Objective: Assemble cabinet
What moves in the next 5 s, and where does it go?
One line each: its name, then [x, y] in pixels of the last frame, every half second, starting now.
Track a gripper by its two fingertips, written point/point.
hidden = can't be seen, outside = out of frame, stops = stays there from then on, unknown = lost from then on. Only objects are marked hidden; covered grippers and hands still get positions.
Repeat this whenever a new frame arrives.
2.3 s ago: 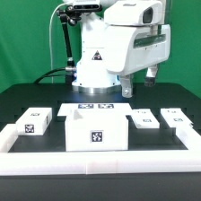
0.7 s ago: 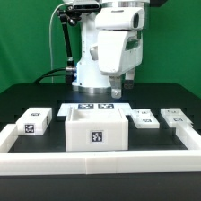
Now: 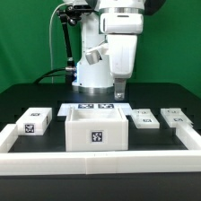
white cabinet body: [97, 129] [97, 129] [97, 129] [96, 129] [96, 129] [94, 129] [105, 131] [124, 134] [147, 137] [158, 138] [158, 138]
gripper: [117, 99]/[115, 93] [109, 102]/[108, 94] [104, 108]/[103, 99] [105, 123]/[105, 111] [106, 118]/[106, 114] [106, 116]/[106, 116] [116, 119]/[116, 119] [139, 124]/[139, 123] [163, 125]/[163, 125] [164, 125]/[163, 125] [165, 130]/[161, 121]

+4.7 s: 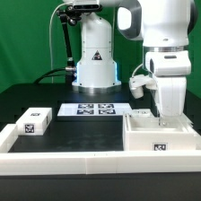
white cabinet door: [176, 118] [176, 118] [176, 118] [176, 118] [176, 118] [176, 118] [176, 118] [176, 118] [176, 118] [177, 119] [175, 112]
gripper: [164, 127]/[163, 124] [166, 132]/[160, 119] [167, 124]/[160, 112] [170, 103]/[164, 94] [174, 105]/[169, 96] [181, 108]/[175, 98] [180, 114]/[175, 103] [184, 119]/[179, 108] [179, 115]/[178, 112] [179, 115]/[179, 114] [178, 111]/[178, 110]

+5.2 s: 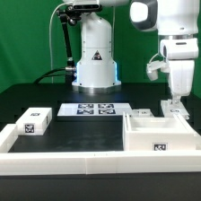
white cabinet body: [158, 138] [158, 138] [158, 138] [158, 138] [158, 138] [157, 138] [157, 138] [156, 138] [155, 138] [154, 137] [151, 137]
white cabinet door: [174, 110] [157, 103] [159, 105] [160, 105] [161, 106] [161, 107] [161, 109] [161, 112] [162, 115] [164, 118] [164, 122]
gripper: [175, 102]/[175, 102] [160, 98]/[160, 97] [162, 100]/[162, 99] [163, 99]/[163, 98] [164, 101]/[164, 100] [164, 102]/[163, 101] [162, 104]/[162, 103] [164, 107]/[164, 106] [163, 108]/[163, 107] [166, 112]/[165, 111] [165, 115]/[164, 114]

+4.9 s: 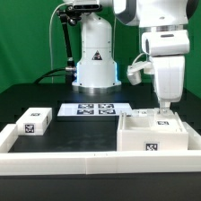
gripper: [164, 114]/[164, 113] [166, 120]/[165, 118] [167, 122]/[164, 116] [168, 126]/[163, 113] [168, 126]/[163, 113] [168, 118]/[163, 107] [162, 106]/[158, 96] [162, 107]/[157, 97] [157, 105]/[153, 95] [152, 107]/[149, 97] [150, 116]/[146, 106]

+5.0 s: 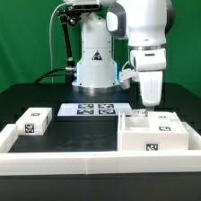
white cabinet body: [152, 138] [152, 138] [152, 138] [152, 138] [152, 138] [152, 138] [152, 138] [153, 138] [153, 138] [154, 138] [156, 138]
white cabinet door: [165, 124] [165, 124] [165, 124] [165, 124] [165, 124] [165, 124] [165, 124] [165, 125] [166, 125] [167, 125] [169, 124]
white cabinet door: [145, 119] [145, 119] [144, 118] [144, 117] [143, 112] [135, 106] [132, 106] [134, 106] [135, 107] [135, 108] [133, 110]
gripper: [150, 116]/[146, 106] [147, 117]/[145, 111] [145, 115]/[145, 114] [145, 116]/[145, 115] [144, 108]/[143, 107] [136, 102]/[136, 102] [133, 102]/[133, 101] [134, 101]/[134, 101] [136, 104]/[136, 103] [136, 105]/[136, 104] [133, 106]/[132, 105]

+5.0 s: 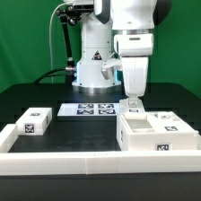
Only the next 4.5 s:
white cabinet door: [133, 110] [132, 110] [134, 112] [136, 115] [138, 118] [139, 121] [141, 124] stops
gripper: [133, 106]/[132, 105] [131, 107]/[131, 106] [133, 108]/[132, 107] [135, 112]/[135, 111] [137, 114]/[136, 113] [137, 116]/[136, 115] [140, 122]/[139, 121] [142, 126]/[137, 118] [144, 129]/[136, 116] [142, 120]/[135, 108]

